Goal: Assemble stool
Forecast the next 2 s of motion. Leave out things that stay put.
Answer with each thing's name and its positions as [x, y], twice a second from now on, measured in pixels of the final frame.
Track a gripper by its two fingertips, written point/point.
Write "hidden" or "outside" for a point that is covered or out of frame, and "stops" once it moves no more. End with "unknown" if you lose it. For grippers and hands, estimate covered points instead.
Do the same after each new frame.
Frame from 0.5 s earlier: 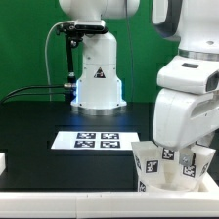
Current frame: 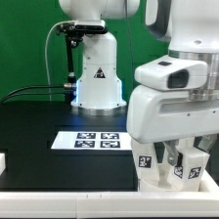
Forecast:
gripper: [180, 164]/[197, 160] [172, 163]/[193, 163] [159, 161]/[181, 165] [152, 157]/[168, 165] [149, 156]/[163, 165]

